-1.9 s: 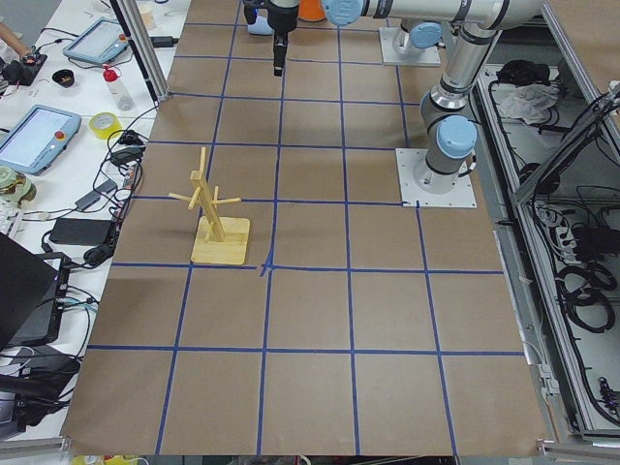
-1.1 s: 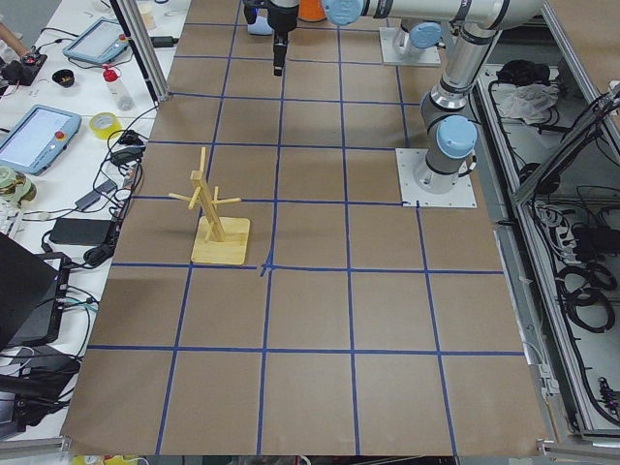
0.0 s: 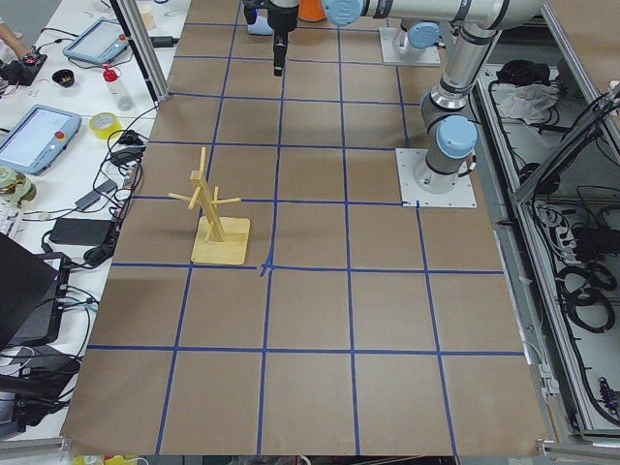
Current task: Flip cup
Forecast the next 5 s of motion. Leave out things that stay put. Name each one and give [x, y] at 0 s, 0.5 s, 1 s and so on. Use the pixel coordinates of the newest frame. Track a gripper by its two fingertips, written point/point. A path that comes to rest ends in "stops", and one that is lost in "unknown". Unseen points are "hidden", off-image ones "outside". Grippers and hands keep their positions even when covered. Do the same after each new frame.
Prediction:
light blue cup: [261, 26] [261, 26] [261, 26] [261, 26] [261, 26] [261, 26] [260, 27] [254, 31] [247, 35] [252, 59] [258, 81]
robot's right gripper: outside outside outside [264, 17]/[268, 4] [261, 26]/[266, 13] [261, 31]/[265, 18] [258, 34]/[263, 22] [254, 30]/[256, 20] [249, 43]/[247, 33] [259, 71]/[249, 61] [268, 88]/[251, 82]

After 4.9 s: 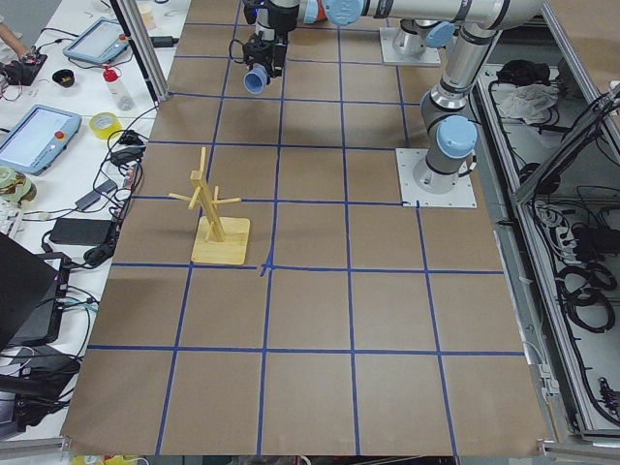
light blue cup: [257, 78] [262, 90] [267, 101] [269, 108] [269, 113] [270, 113] [270, 113] [270, 113] [270, 113] hidden hidden
robot's left gripper: [278, 77]/[279, 57] [278, 77]/[279, 57] [278, 77]/[279, 57] [278, 77]/[279, 57] [278, 77]/[279, 57] [278, 77]/[279, 57] [278, 91]/[278, 68] [277, 107]/[276, 81] [270, 117]/[269, 92] [268, 120]/[265, 95] [268, 119]/[265, 95]
robot's right gripper: [267, 84]/[251, 76] [272, 99]/[254, 95] [277, 107]/[259, 104] [279, 109]/[261, 106] [281, 103]/[259, 99] [279, 80]/[259, 69] [280, 22]/[271, 10] outside outside outside outside

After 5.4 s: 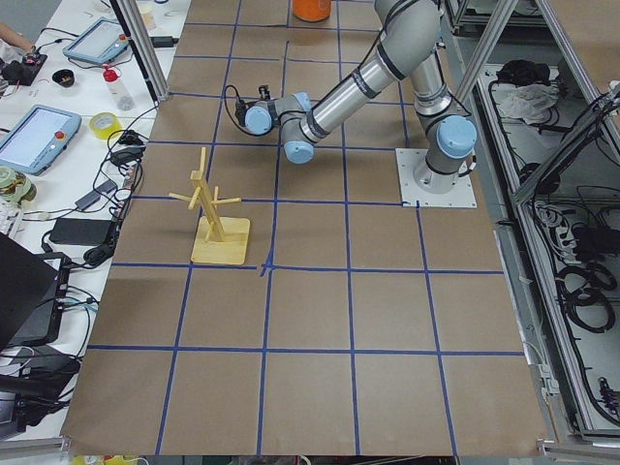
light blue cup: hidden hidden hidden hidden [250, 121] [242, 144] [235, 155] [232, 160] stops
robot's left gripper: [270, 116]/[267, 93] [268, 106]/[265, 92] [264, 93]/[264, 91] [260, 90]/[260, 88] [250, 111]/[250, 110] [241, 133]/[242, 132] [234, 145]/[234, 145] [235, 149]/[235, 148] [234, 146]/[238, 133] [252, 116]/[258, 99] [281, 82]/[286, 64]

